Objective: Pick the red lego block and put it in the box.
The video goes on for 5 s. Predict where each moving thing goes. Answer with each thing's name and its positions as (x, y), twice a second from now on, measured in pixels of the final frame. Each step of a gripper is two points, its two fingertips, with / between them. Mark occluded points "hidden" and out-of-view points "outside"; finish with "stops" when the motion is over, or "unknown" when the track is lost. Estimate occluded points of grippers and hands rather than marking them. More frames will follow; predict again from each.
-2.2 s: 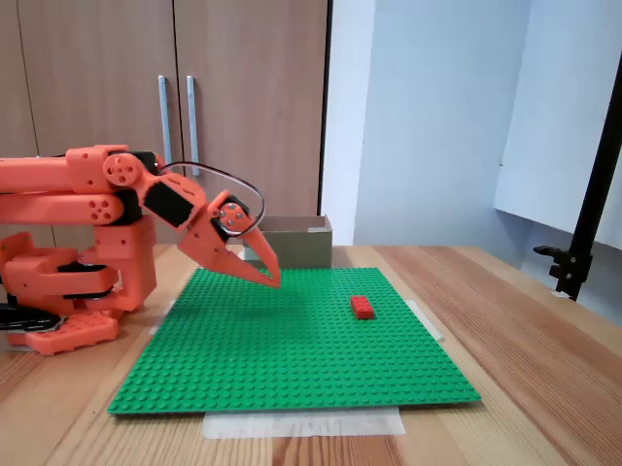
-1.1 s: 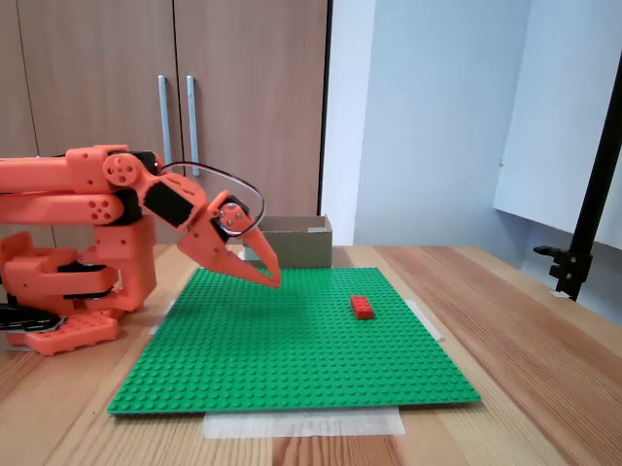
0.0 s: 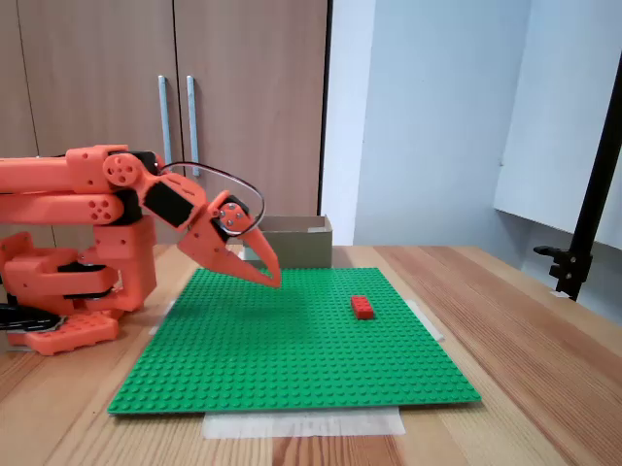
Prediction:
gripper: (265, 315)/(265, 315) (265, 315)/(265, 315) (265, 315)/(265, 315) (265, 315)/(265, 315) (265, 316)/(265, 316) (265, 316)/(265, 316) (270, 299)/(270, 299) (292, 272)/(292, 272) (328, 254)/(329, 254) (348, 258)/(348, 258) (361, 273)/(374, 270)

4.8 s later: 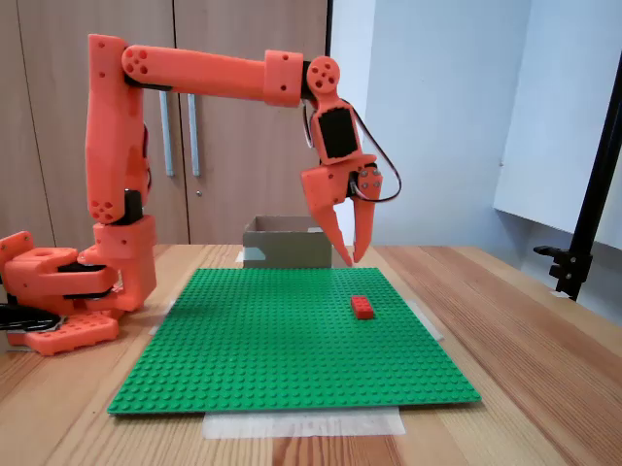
red lego block: (362, 307) (362, 307) (362, 307) (362, 307) (362, 307) (362, 307) (362, 307) (363, 305) (364, 298) (364, 265) (337, 227)
gripper: (356, 266)/(360, 265) (358, 284)/(384, 279) (355, 295)/(390, 290) (353, 300)/(387, 296) (351, 307)/(384, 302) (352, 309)/(382, 305) (354, 313)/(377, 309) (356, 309)/(369, 306) (361, 304)/(373, 301) (361, 269)/(372, 266) (330, 234)/(339, 231)

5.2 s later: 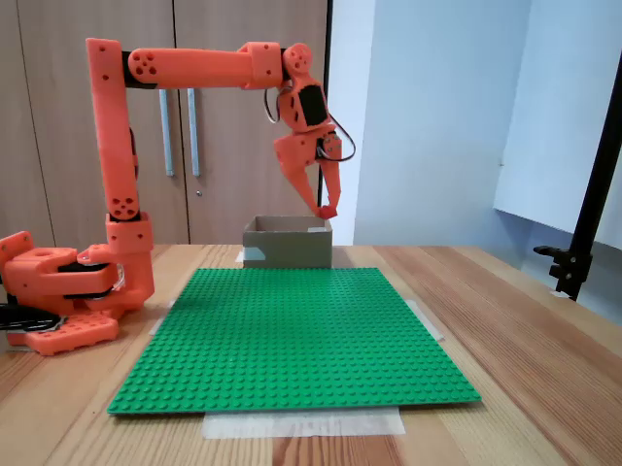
red lego block: (327, 212) (307, 190) (301, 197) (295, 204) (291, 215) (290, 228) hidden hidden hidden hidden hidden
gripper: (323, 218)/(332, 215) (303, 195)/(311, 191) (291, 197)/(298, 193) (286, 208)/(293, 205) (285, 211)/(292, 208) (283, 217)/(293, 213) (286, 206)/(294, 201) (284, 198)/(284, 198) (280, 212)/(280, 211) (279, 235)/(280, 235) (270, 272)/(270, 272)

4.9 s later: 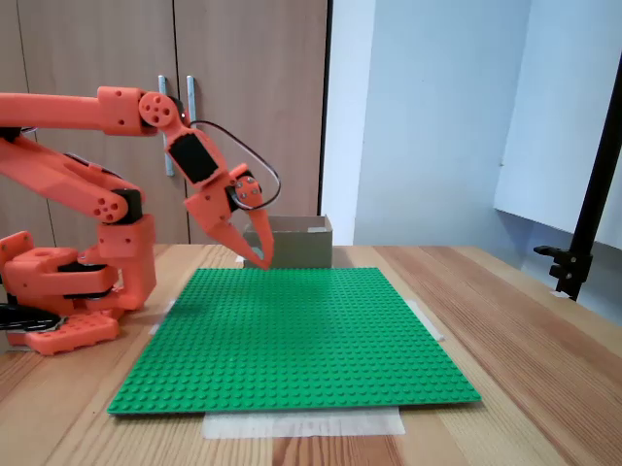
gripper: (270, 269)/(270, 269) (263, 292)/(264, 292) (258, 302)/(258, 302) (259, 303)/(259, 303) (257, 310)/(257, 310) (259, 313)/(259, 313) stops

